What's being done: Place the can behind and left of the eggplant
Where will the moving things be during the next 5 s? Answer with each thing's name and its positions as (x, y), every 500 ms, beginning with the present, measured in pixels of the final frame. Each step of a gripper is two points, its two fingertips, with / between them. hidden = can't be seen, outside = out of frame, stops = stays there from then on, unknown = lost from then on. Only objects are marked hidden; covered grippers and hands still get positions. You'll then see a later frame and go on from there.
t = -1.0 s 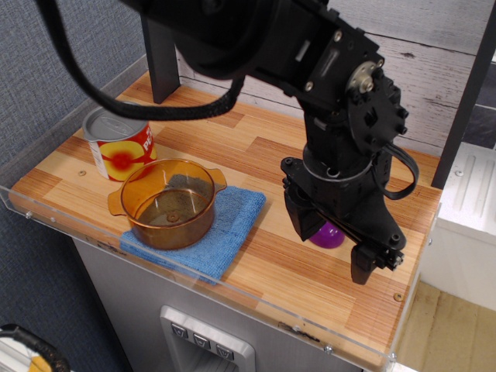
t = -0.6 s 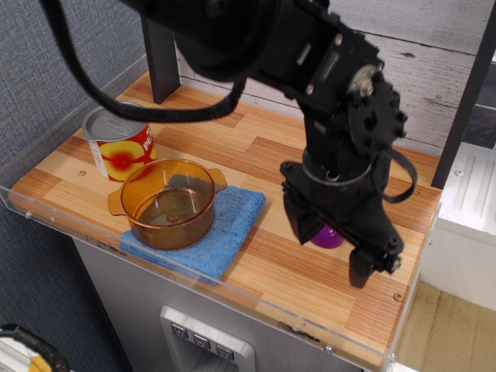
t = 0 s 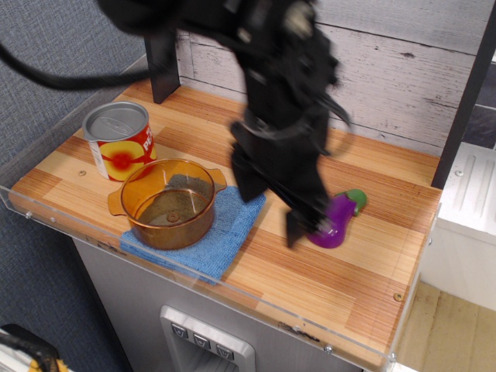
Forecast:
red peach can: (120, 142) (120, 142) (120, 142) (120, 142) (120, 142) (138, 140) (161, 139) (192, 135) (235, 131) (275, 132) (302, 136)
black robot gripper: (247, 201)/(291, 246) (149, 167)/(182, 209) (82, 147)/(116, 178) (54, 145)/(85, 175) (53, 145)/(80, 174) (84, 135)/(103, 166) (111, 128)/(128, 159) (145, 124)/(161, 156) (191, 119)/(205, 151) (229, 125)/(243, 156) (253, 132)/(267, 163)

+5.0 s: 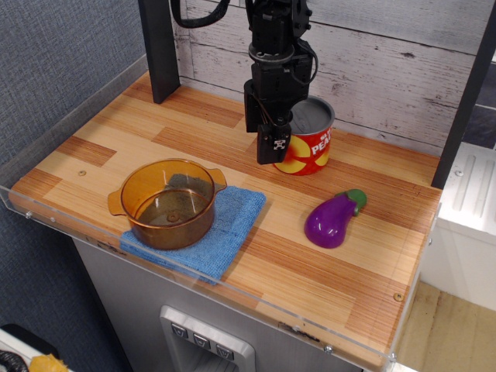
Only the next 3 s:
red peach can: (302, 136) (318, 132) (324, 130) stops
black robot gripper: (253, 132)/(267, 163) (272, 122)/(289, 152) (271, 133)/(291, 160) (200, 107)/(236, 128) (146, 89)/(194, 103) (73, 88)/(125, 97) (38, 115)/(92, 123)

